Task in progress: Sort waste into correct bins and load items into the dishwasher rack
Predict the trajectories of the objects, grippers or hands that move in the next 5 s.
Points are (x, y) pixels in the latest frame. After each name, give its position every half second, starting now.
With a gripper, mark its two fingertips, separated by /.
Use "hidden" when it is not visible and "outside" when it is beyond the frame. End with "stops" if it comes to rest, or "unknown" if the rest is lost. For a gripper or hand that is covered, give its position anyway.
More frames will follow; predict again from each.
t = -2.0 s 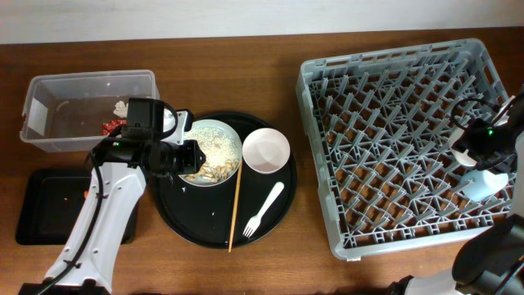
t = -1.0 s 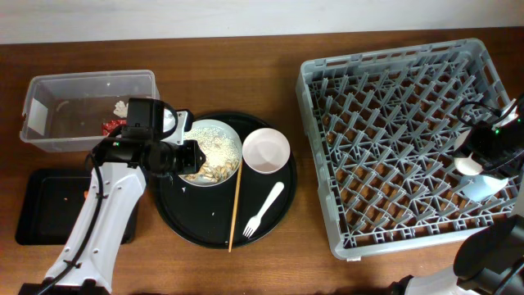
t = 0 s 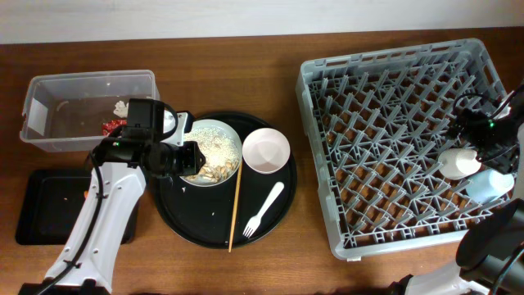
pink bowl: (266, 151) (266, 151) (266, 151) (266, 151) (267, 152) (294, 132) (370, 123) (446, 115) hidden hidden hidden
robot's left gripper: (194, 161)/(204, 160) (192, 161)/(206, 160) (184, 166)/(201, 165) (157, 178)/(177, 174) stops
robot's right gripper: (447, 136)/(483, 161) (400, 128)/(442, 140) (287, 145)/(320, 133) (274, 149)/(299, 142) (282, 154)/(285, 153) (327, 102)/(327, 102) (481, 88)/(481, 88) (450, 126)/(450, 126) (393, 135)/(411, 134) (376, 137)/(419, 139) (293, 156)/(331, 148)

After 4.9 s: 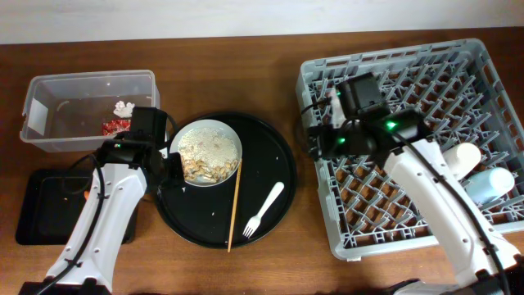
white plastic fork: (263, 210) (263, 210) (263, 210) (265, 207) (265, 197) (260, 196) (251, 197) (246, 200) stops
light grey plate: (206, 152) (206, 152) (206, 152) (203, 154) (195, 158) (190, 165) (184, 170) (187, 170) stops
round black tray: (225, 179) (225, 179) (225, 179) (223, 179) (219, 179) (216, 183) (210, 188) stops
rice and peanut shell scraps: (207, 157) (207, 157) (207, 157) (204, 158) (197, 161) (192, 168) (187, 174) (189, 174) stops
robot's right gripper: (307, 146)/(346, 141) (257, 189)/(294, 182) (244, 212)/(279, 211) (253, 211)/(278, 211) (263, 195)/(269, 195) (263, 193)/(266, 193) (253, 196)/(253, 196) (248, 204)/(259, 203) (246, 211)/(262, 209) (238, 220)/(255, 218) (238, 237)/(248, 234)

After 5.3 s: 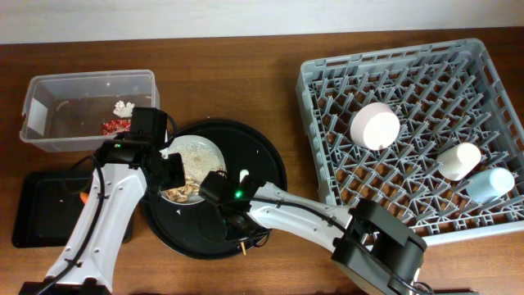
wooden chopstick: (234, 210) (233, 210) (233, 210) (246, 192) (299, 154) (323, 144) (337, 149) (338, 174) (337, 180) stops
robot's left gripper: (158, 182)/(178, 178) (158, 182)/(178, 178) (131, 185)/(153, 177) (122, 188)/(144, 178) stops
robot's right gripper: (237, 238)/(247, 235) (237, 240)/(241, 239) (238, 240)/(240, 239) (252, 224)/(253, 224) (308, 181)/(308, 181) (341, 171)/(341, 171) (349, 177)/(350, 177) (343, 184)/(356, 181) (314, 172)/(327, 169) (242, 215)/(259, 210) (240, 223)/(251, 221)

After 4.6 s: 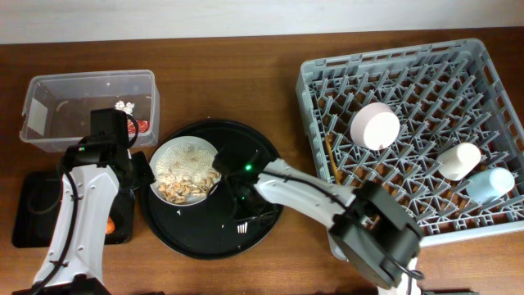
white plastic fork: (243, 202) (245, 202) (252, 199) (273, 187) (274, 202) (274, 202) (274, 202) (273, 202) (287, 193) (326, 170) (333, 176)
robot's right gripper: (240, 222)/(256, 218) (241, 222)/(252, 221) (248, 225)/(258, 223) (287, 191)/(299, 189) (304, 186)/(318, 182) (266, 199)/(286, 192) (262, 206)/(280, 200) (269, 204)/(273, 203) (273, 201)/(276, 200) (326, 170)/(328, 170) (337, 169)/(343, 168)

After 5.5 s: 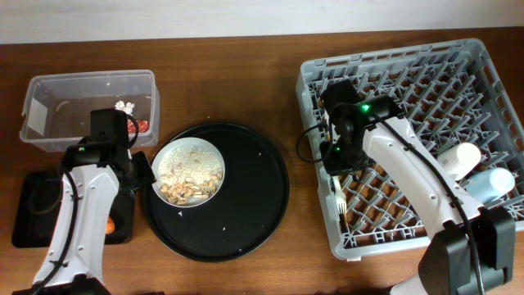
light grey plate: (188, 172) (188, 172) (188, 172) (188, 172) (188, 171) (192, 166) (190, 170) (181, 180) (150, 185) (109, 184) (100, 175)
rice and peanut shell scraps: (190, 176) (190, 176) (190, 176) (190, 176) (190, 176) (194, 170) (192, 174) (182, 183) (152, 188) (112, 188) (102, 197)
robot's left gripper: (123, 189)/(146, 178) (160, 169)/(187, 163) (217, 154)/(242, 153) (221, 152)/(245, 149) (223, 157)/(244, 154) (228, 161)/(234, 160) (229, 166)/(229, 166) (216, 171)/(216, 171) (187, 165)/(187, 165) (138, 160)/(138, 160) (117, 153)/(117, 153)
robot's right gripper: (334, 170)/(346, 167) (378, 161)/(413, 165) (384, 170)/(417, 175) stops

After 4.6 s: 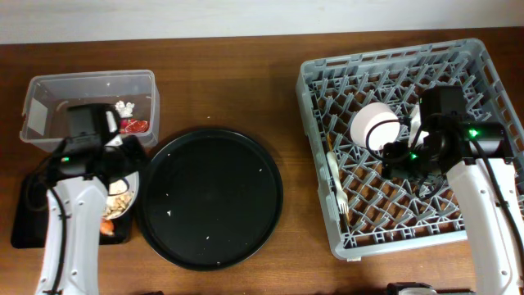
light grey plate: (102, 184) (100, 173) (101, 174) (100, 176) (94, 176) (88, 177) (86, 179) (101, 174) (203, 172) (218, 178) (227, 184)
rice and peanut shell scraps: (105, 188) (102, 199) (102, 202) stops
robot's left gripper: (132, 158)/(132, 158) (116, 152)/(116, 152) (105, 157)/(105, 157) (93, 158)/(93, 158) (92, 157)/(92, 157) (80, 161)/(80, 161) (70, 168)/(70, 168) (80, 163)/(80, 163) (216, 165)/(216, 165) (251, 191)/(267, 200) (160, 172)/(181, 169)
robot's right gripper: (383, 169)/(417, 174) (383, 169)/(417, 174) (383, 169)/(417, 174) (383, 169)/(417, 174) (383, 169)/(417, 174) (383, 169)/(417, 174) (383, 169)/(417, 174) (383, 169)/(417, 174) (383, 168)/(417, 173) (383, 169)/(417, 174) (337, 167)/(364, 162)

